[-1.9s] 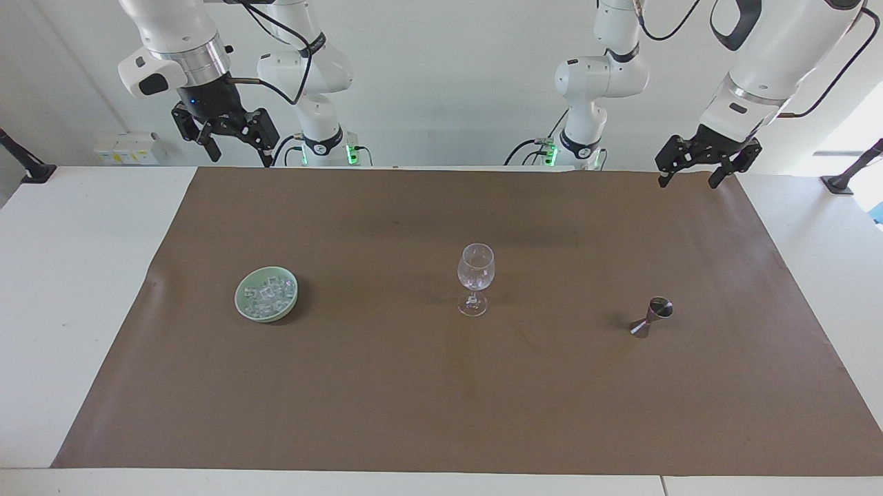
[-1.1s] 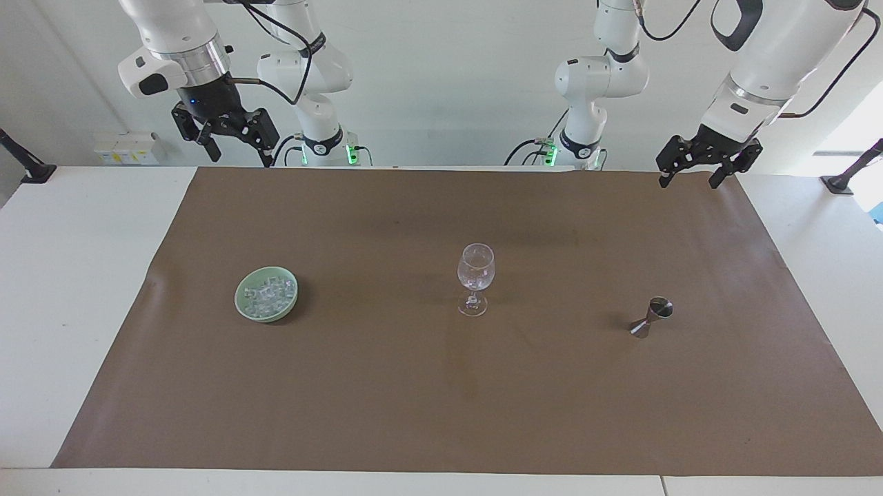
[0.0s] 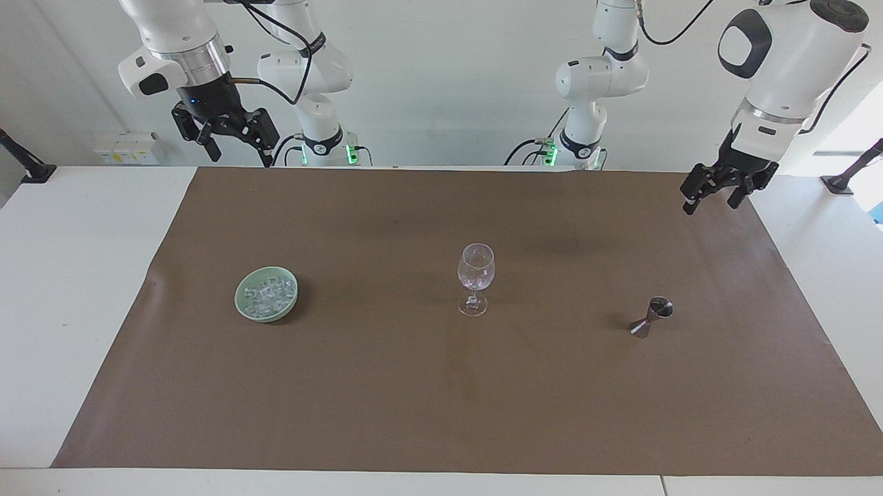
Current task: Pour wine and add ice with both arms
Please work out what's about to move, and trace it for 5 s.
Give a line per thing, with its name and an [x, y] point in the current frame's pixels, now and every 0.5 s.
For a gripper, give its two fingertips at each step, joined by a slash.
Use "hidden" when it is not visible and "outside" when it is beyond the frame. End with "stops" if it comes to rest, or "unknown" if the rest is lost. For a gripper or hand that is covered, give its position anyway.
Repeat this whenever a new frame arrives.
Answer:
robot's left gripper: [690, 211]/[731, 205] [692, 230]/[722, 218] [691, 248]/[705, 230] [694, 266]/[692, 241] [690, 274]/[678, 247] [687, 276]/[671, 247] [682, 284]/[660, 254] [679, 297]/[654, 267] [686, 301]/[659, 271] [688, 308]/[659, 278] [685, 314]/[655, 284]

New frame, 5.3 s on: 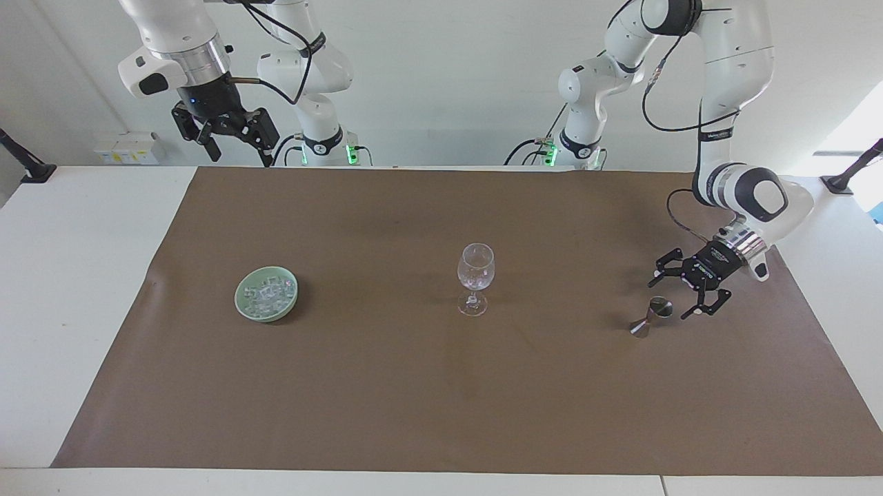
robot's left gripper: [684, 318]/[652, 289] [677, 326]/[646, 297] [673, 330]/[641, 301] [671, 332]/[638, 303] [670, 334]/[637, 305] [666, 335]/[636, 309] [657, 332]/[638, 316] [651, 329]/[644, 322] [654, 330]/[646, 323] [653, 334]/[645, 327] [650, 341]/[641, 334]

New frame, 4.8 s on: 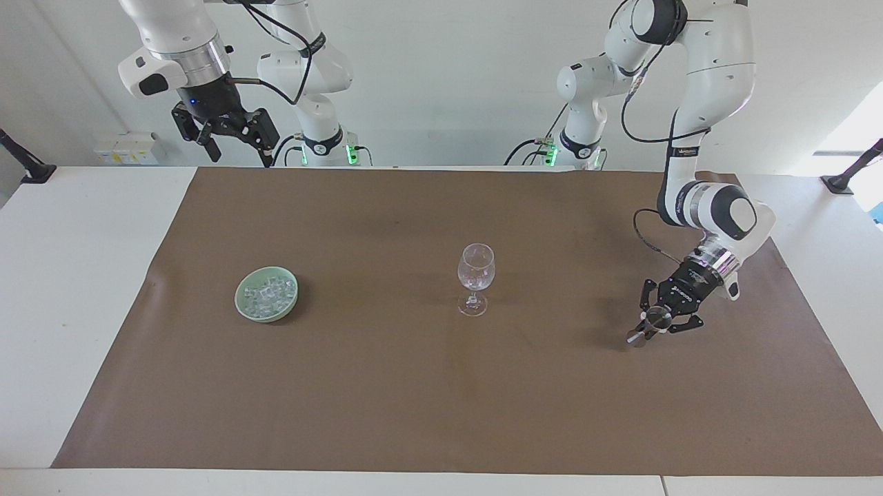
metal jigger: [650, 325] [650, 328] [641, 325] [621, 318] [595, 310] [568, 302] [543, 293] [529, 284] [519, 275] [510, 268] [505, 265]
robot's left gripper: [649, 339]/[641, 332] [649, 342]/[640, 335] [639, 340]/[629, 333] [630, 332]/[620, 326] [592, 323]/[582, 316] [567, 317]/[558, 310] [545, 308]/[536, 301] [529, 299]/[521, 292] [521, 290]/[514, 283] [509, 281]/[503, 275] [504, 279]/[499, 273]

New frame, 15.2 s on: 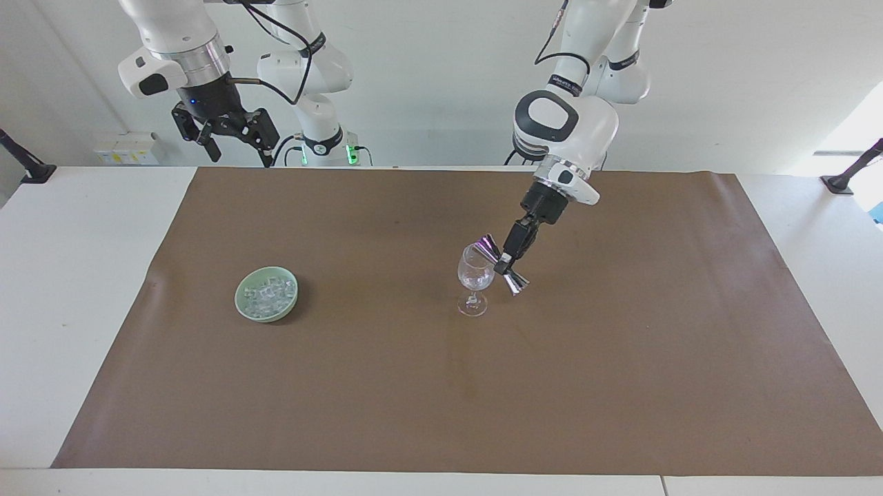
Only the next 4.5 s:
metal jigger: [499, 263] [501, 265] [501, 265] [502, 265] [504, 265] [509, 267] [523, 269] [535, 271] [545, 270] [559, 273]
robot's left gripper: [500, 274]/[501, 275] [500, 274]/[502, 275] [500, 274]/[502, 275] [500, 274]/[502, 275] [503, 275]/[504, 275] [508, 275]/[506, 274] [526, 280]/[521, 278] [541, 284]/[534, 281] [548, 283]/[538, 279] [564, 288]/[553, 283]

